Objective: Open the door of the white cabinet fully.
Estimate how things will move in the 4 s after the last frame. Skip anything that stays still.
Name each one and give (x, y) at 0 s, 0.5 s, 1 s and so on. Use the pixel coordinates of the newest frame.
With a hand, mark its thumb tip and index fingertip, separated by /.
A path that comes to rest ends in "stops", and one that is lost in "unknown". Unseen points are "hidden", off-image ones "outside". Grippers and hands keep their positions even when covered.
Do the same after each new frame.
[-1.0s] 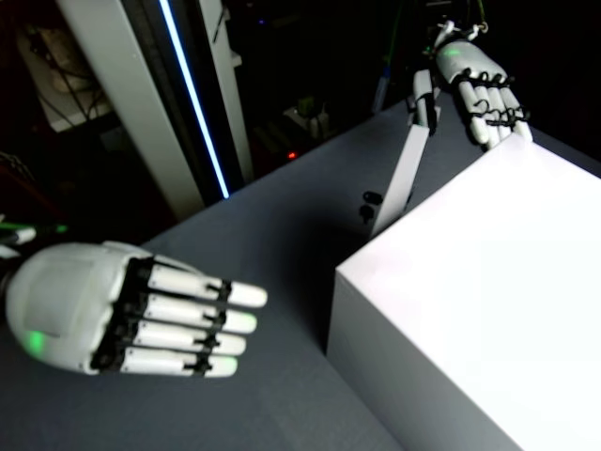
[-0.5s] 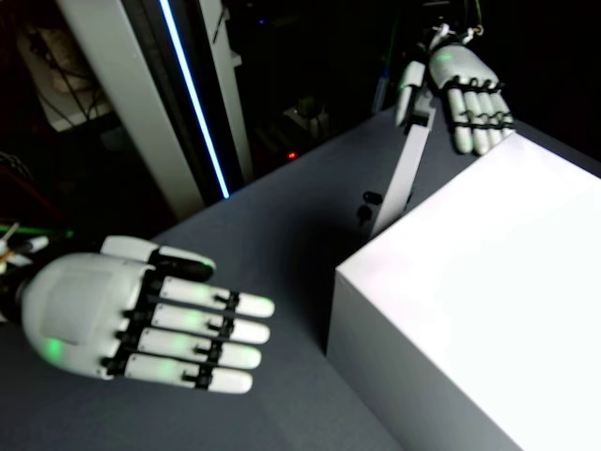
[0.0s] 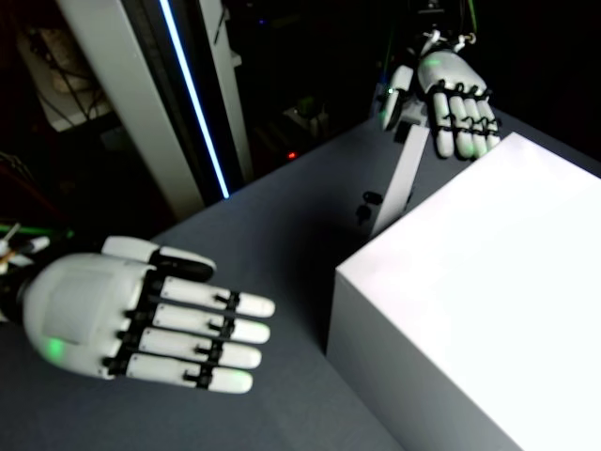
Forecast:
white cabinet door: (390, 212) (385, 210) (362, 209) (347, 211) (333, 215) (314, 224) (290, 237) (281, 242) (281, 242)
right robot hand: (387, 129)/(445, 156) (375, 126)/(427, 152) (359, 127)/(398, 162) (343, 135)/(372, 172) (327, 144)/(346, 182) (307, 155)/(316, 190) (284, 166)/(283, 197) (308, 161)/(319, 189) (362, 145)/(400, 173)

